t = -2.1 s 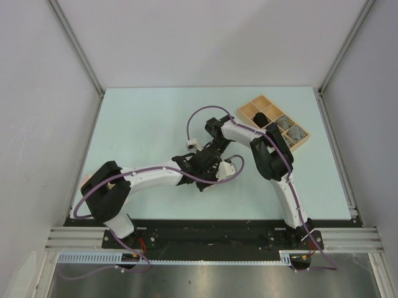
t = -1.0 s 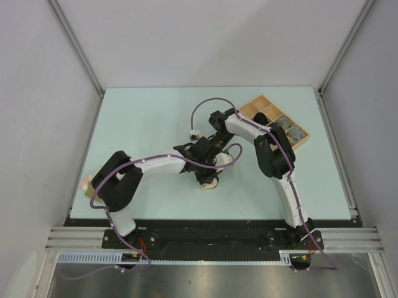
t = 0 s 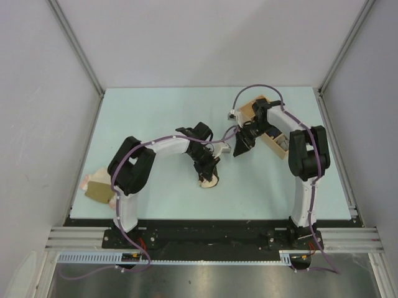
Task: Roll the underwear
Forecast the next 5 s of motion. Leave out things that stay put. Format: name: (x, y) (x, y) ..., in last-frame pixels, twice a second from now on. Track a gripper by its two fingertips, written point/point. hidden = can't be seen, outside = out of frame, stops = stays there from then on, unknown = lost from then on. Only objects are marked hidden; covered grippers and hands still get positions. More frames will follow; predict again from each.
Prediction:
robot's left gripper: (210, 179)/(210, 180) (210, 179)/(210, 179) (209, 179)/(210, 179) (209, 178)/(210, 179) (209, 177)/(210, 178) (209, 167)/(213, 169) (204, 153)/(208, 156) (202, 154)/(205, 157) (189, 137)/(195, 140) (170, 137)/(180, 143) (191, 162)/(198, 175)
robot's right gripper: (233, 155)/(234, 154) (234, 172)/(231, 164) (218, 184)/(214, 177) (216, 185)/(211, 178) (216, 186)/(211, 180) (214, 185)/(210, 179) (214, 182)/(211, 176) (214, 179)/(210, 173) (212, 174)/(210, 171) stops

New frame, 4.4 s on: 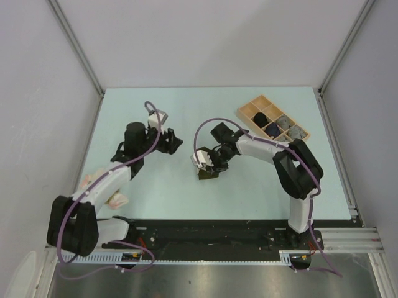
robot's left gripper: (171, 135)/(182, 141) (187, 154)/(195, 166) (205, 176)/(209, 190) (207, 172)/(207, 186) (209, 168)/(209, 177) (210, 172)/(210, 172) (209, 173)/(209, 173) (209, 170)/(209, 170) (209, 168)/(209, 168) (208, 166)/(208, 166) (207, 163)/(207, 163)
robot's right gripper: (212, 174)/(211, 171) (212, 173)/(211, 170) (212, 172)/(211, 171) (212, 172)/(211, 171) (212, 172)/(211, 171) (214, 172)/(213, 169) (223, 166)/(222, 162) (230, 156)/(230, 152) (234, 166)/(231, 153) (219, 177)/(213, 164) (214, 171)/(210, 161)

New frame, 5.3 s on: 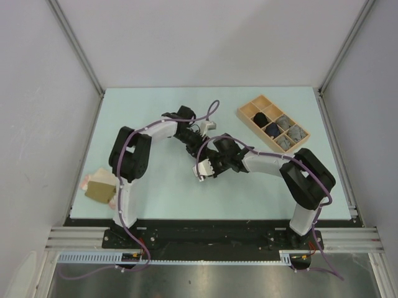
robot's left gripper: (204, 158)/(207, 162) (177, 133)/(188, 142) (199, 148)/(206, 165) (204, 161)/(205, 177) (210, 168)/(210, 170) (209, 165)/(209, 166) stops
robot's right gripper: (212, 166)/(210, 163) (213, 166)/(211, 163) (213, 167)/(212, 165) (215, 170)/(215, 169) (216, 170)/(216, 168) (227, 157)/(227, 152) (230, 164)/(229, 153) (219, 165)/(217, 150) (216, 168)/(215, 153) stops

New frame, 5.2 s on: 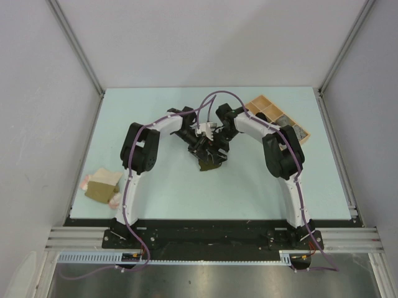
robot's right gripper: (214, 165)/(213, 154) (213, 165)/(213, 155) (214, 169)/(216, 157) (219, 170)/(223, 159) (215, 167)/(223, 163) (209, 160)/(219, 159) (211, 158)/(217, 158) (209, 159)/(215, 160) (209, 160)/(214, 161) (209, 161)/(213, 162) (211, 164)/(212, 164)

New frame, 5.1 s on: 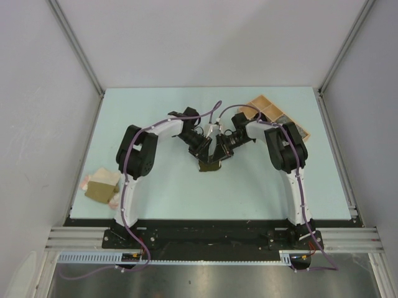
dark olive underwear: (210, 165) (210, 165) (217, 160) (238, 140) (262, 116) (278, 101) (276, 104) (275, 106) stops
robot's left gripper: (207, 164)/(208, 165) (197, 155)/(203, 159) (189, 133)/(197, 137) (204, 123)/(214, 123) (227, 118)/(237, 115) (232, 104)/(244, 100) (237, 111)/(246, 108) (239, 111)/(242, 109) (239, 116)/(241, 116) (244, 128)/(246, 128) (244, 129)/(246, 129)
robot's right gripper: (211, 164)/(212, 164) (212, 164)/(212, 165) (217, 163)/(218, 164) (238, 137)/(239, 137) (274, 108)/(276, 108) (280, 103)/(282, 102) (278, 105)/(280, 105) (279, 106)/(281, 106) (280, 109)/(283, 109) (276, 111)/(279, 110) (276, 107)/(279, 107)

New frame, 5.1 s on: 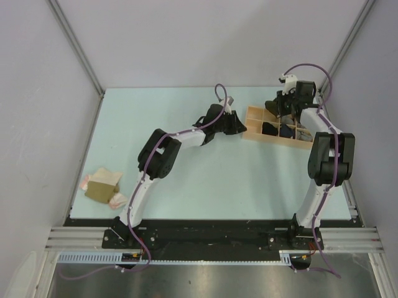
robot's left gripper: (244, 130)/(247, 129) (244, 131)/(248, 131) (243, 135)/(251, 134) (241, 129)/(250, 130) (231, 125)/(240, 126) (223, 129)/(232, 130) (223, 128)/(232, 129) (222, 129)/(231, 130) (223, 128)/(231, 129) (216, 120)/(227, 123) (194, 107)/(211, 112)
robot's right gripper: (276, 108)/(279, 107) (272, 114)/(275, 113) (272, 112)/(275, 111) (271, 113)/(273, 111) (270, 113)/(273, 111) (269, 116)/(276, 112) (270, 116)/(278, 112) (274, 112)/(278, 110) (275, 116)/(276, 116) (274, 117)/(276, 117) (280, 104)/(289, 100)

